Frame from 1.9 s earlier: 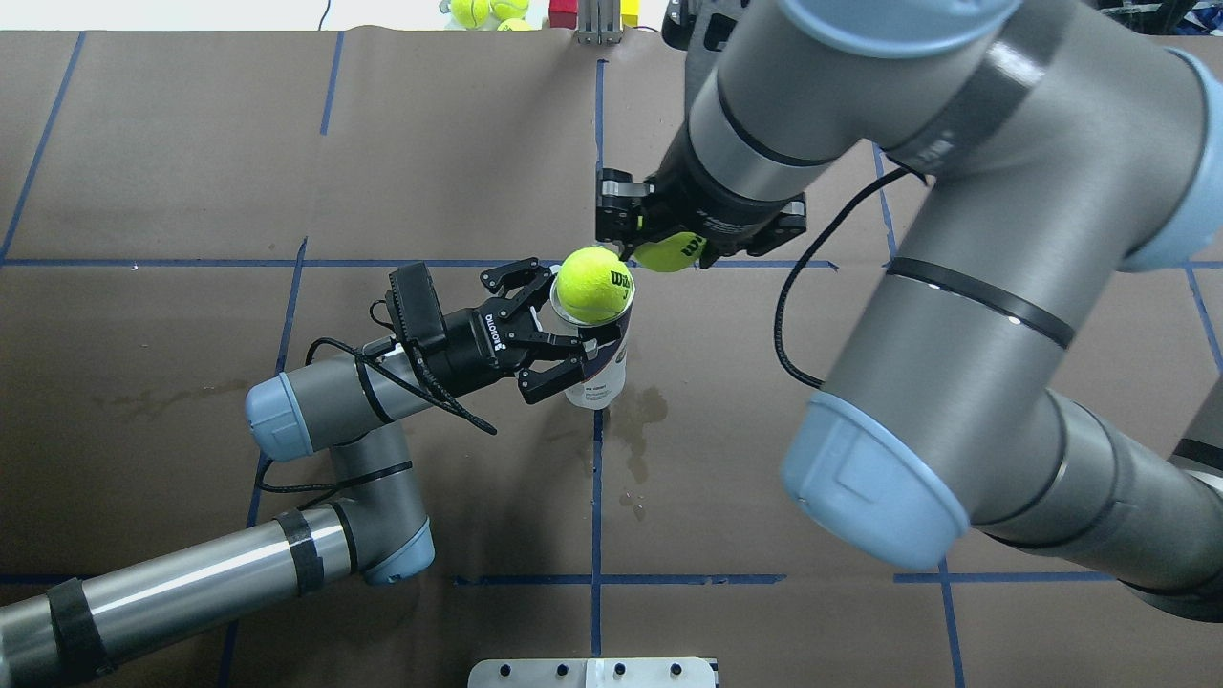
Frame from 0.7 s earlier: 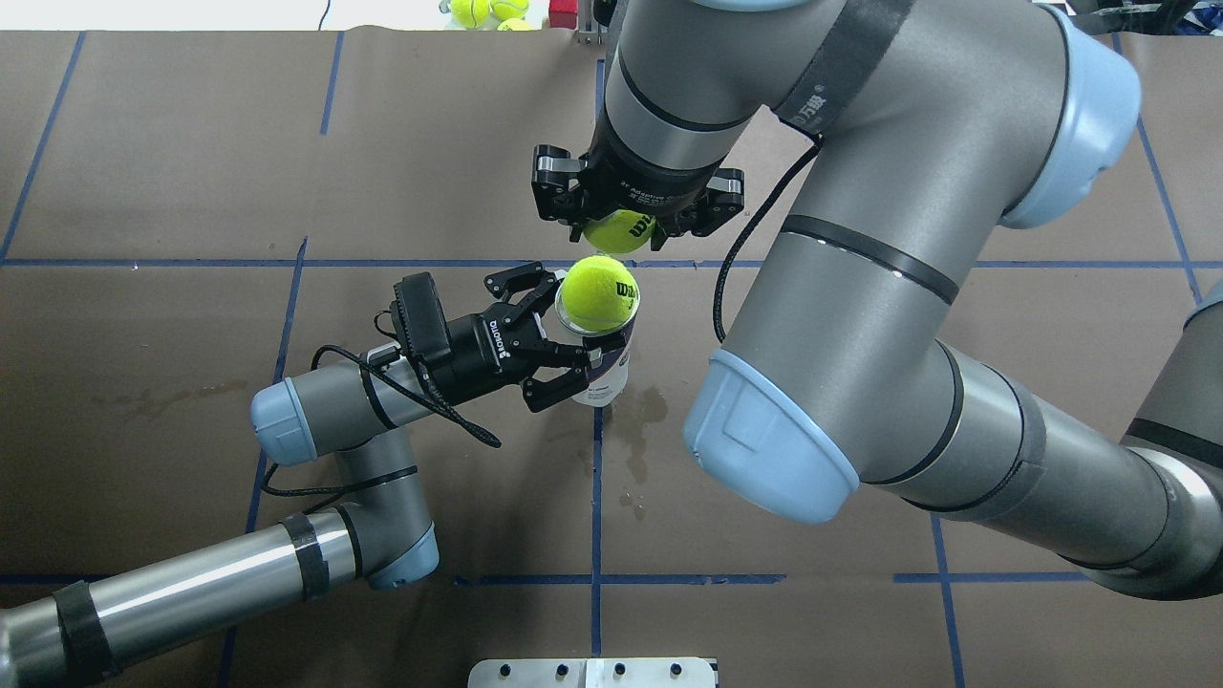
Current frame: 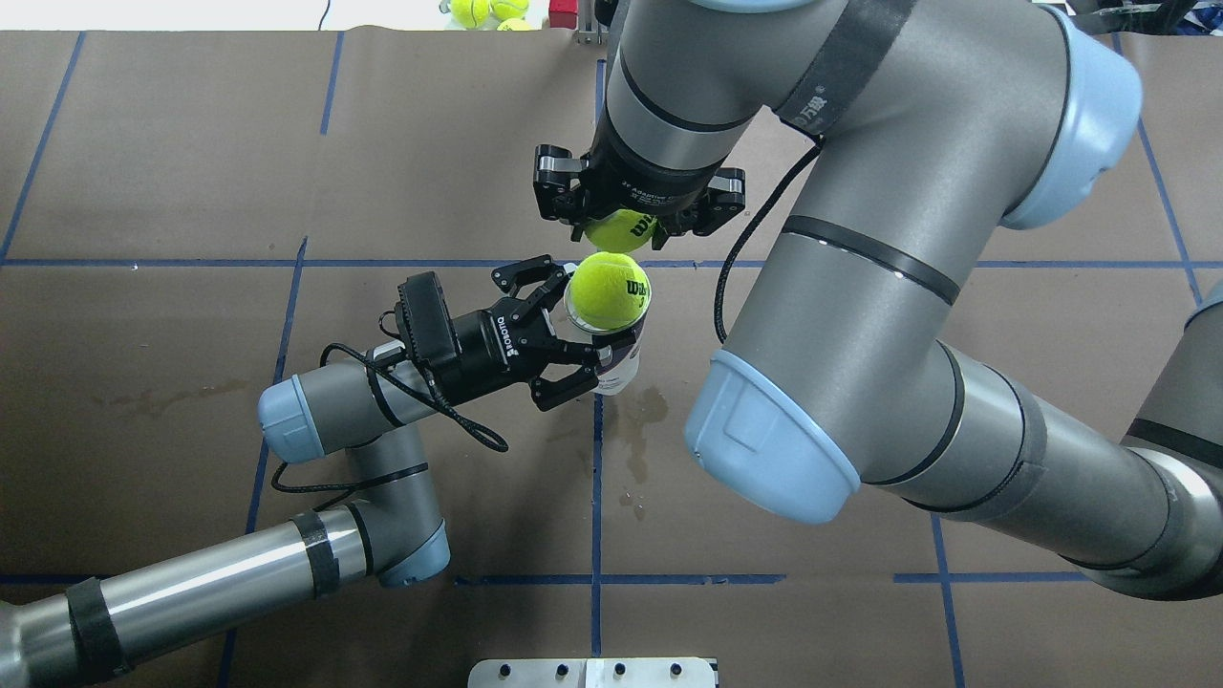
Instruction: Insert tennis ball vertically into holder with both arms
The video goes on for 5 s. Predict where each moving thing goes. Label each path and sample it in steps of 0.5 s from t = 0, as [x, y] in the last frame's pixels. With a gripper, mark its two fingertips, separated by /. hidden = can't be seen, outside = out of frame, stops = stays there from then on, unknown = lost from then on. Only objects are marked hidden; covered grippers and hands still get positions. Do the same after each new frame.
yellow tennis ball: [619, 220] [617, 234] [614, 249] [611, 263] [607, 277] [605, 285] [604, 287] [604, 292] [604, 300] [603, 309] [602, 317]
yellow tennis ball: [610, 290] [608, 302] [606, 313] [606, 323] [606, 333] [605, 337] stops
clear tennis ball can: [608, 336] [606, 345] [604, 354] [604, 362] [604, 370] stops
robot's left gripper: [611, 272]/[635, 331] [607, 276]/[631, 334] [608, 291]/[631, 349] [607, 308]/[631, 365] [608, 314]/[632, 370] [607, 314]/[631, 371] [605, 313]/[631, 373] [604, 310]/[631, 372] [597, 304]/[628, 372] stops
robot's right gripper: [580, 234]/[651, 241] [582, 238]/[653, 245] [578, 264]/[648, 268] [578, 278]/[647, 282] [572, 295]/[641, 297] [570, 302]/[639, 303] [569, 304]/[638, 304] [568, 308]/[637, 308] [571, 315]/[639, 315] [569, 325]/[636, 323] [568, 330]/[635, 329]

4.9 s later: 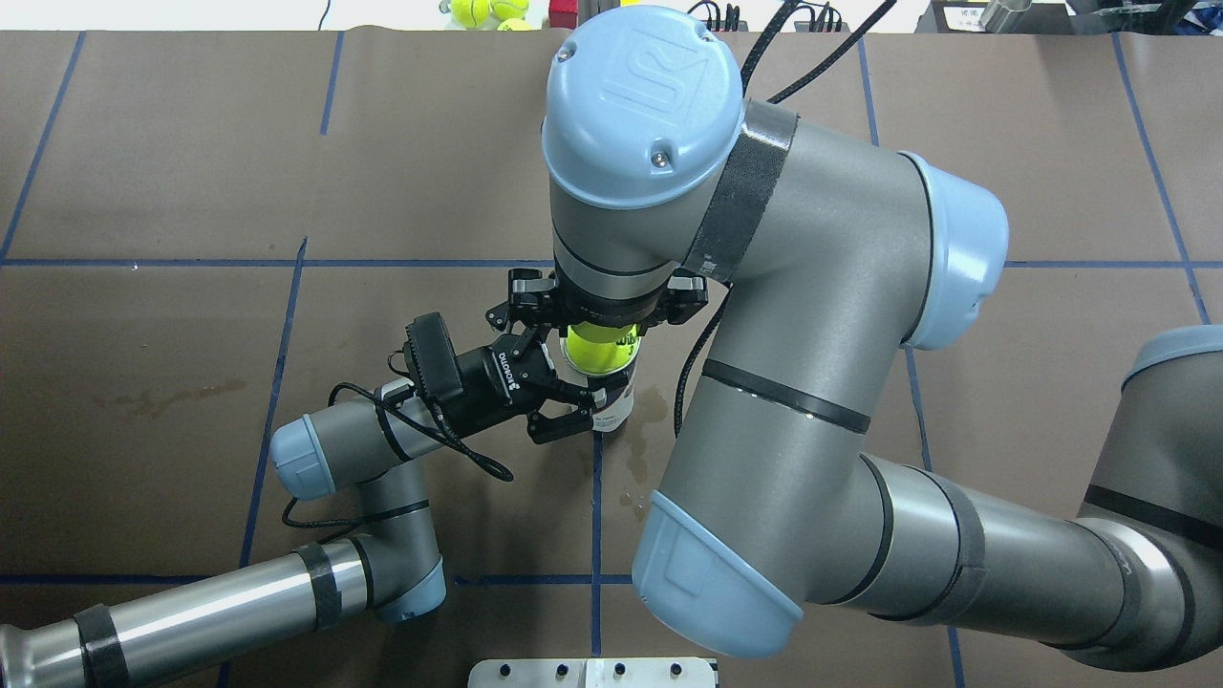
yellow tennis ball: [602, 315] [603, 323] [603, 331] [602, 336] [593, 336] [588, 340] [592, 348] [595, 356] [599, 362] stops
robot's left gripper: [595, 301]/[628, 373] [595, 300]/[628, 371] [594, 299]/[627, 371] [594, 299]/[627, 371] [594, 299]/[627, 371] [594, 299]/[627, 371] [594, 299]/[627, 371] [597, 292]/[631, 364] [596, 270]/[633, 346] [590, 257]/[628, 333] [588, 239]/[629, 314]
robot's right gripper: [568, 329]/[635, 327] [570, 340]/[637, 338] [576, 353]/[641, 349] [575, 353]/[640, 349] [564, 348]/[629, 345] [549, 343]/[621, 340] [536, 342]/[631, 337] [536, 334]/[633, 329] [541, 325]/[638, 320] [547, 292]/[649, 291] [603, 205]/[708, 209]

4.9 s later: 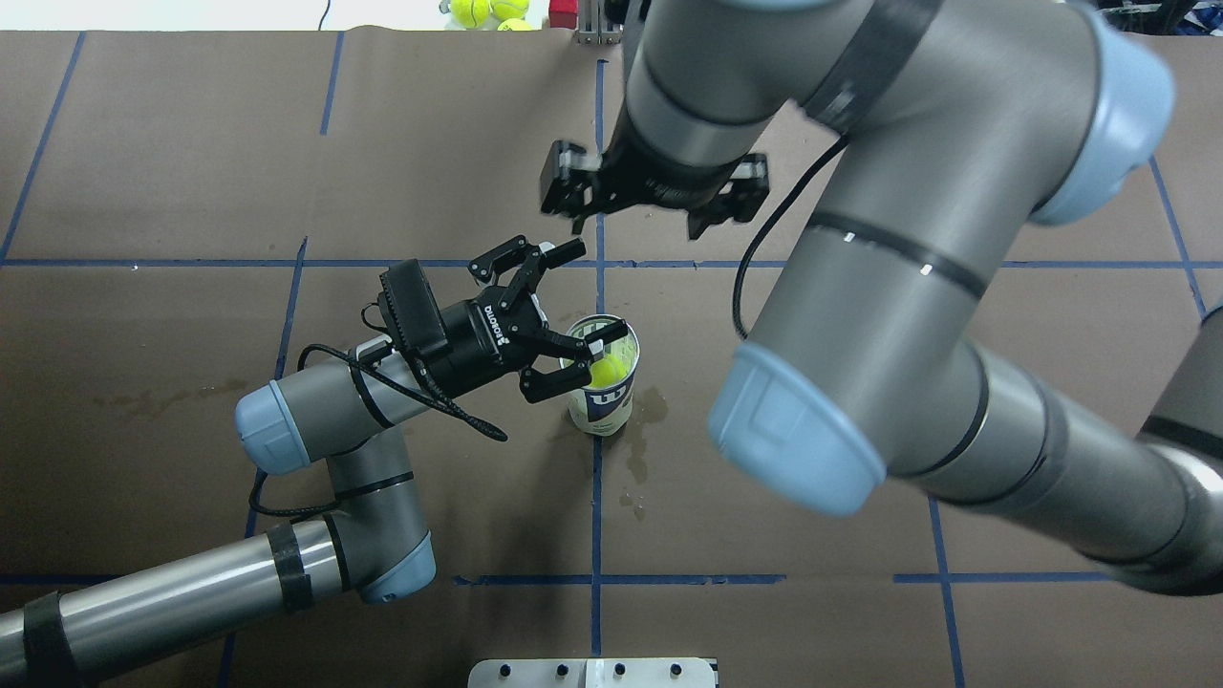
robot's left gripper: [588, 247]/[628, 323] [588, 202]/[634, 279] [574, 140]/[623, 217] [520, 97]/[568, 168] [403, 55]/[453, 120] [239, 64]/[296, 117] [24, 86]/[102, 122] outside outside outside outside
robot's right gripper: [581, 229]/[686, 232] [709, 142]/[810, 139] [895, 86]/[989, 68] [1099, 75]/[1187, 44] outside outside outside outside outside outside outside

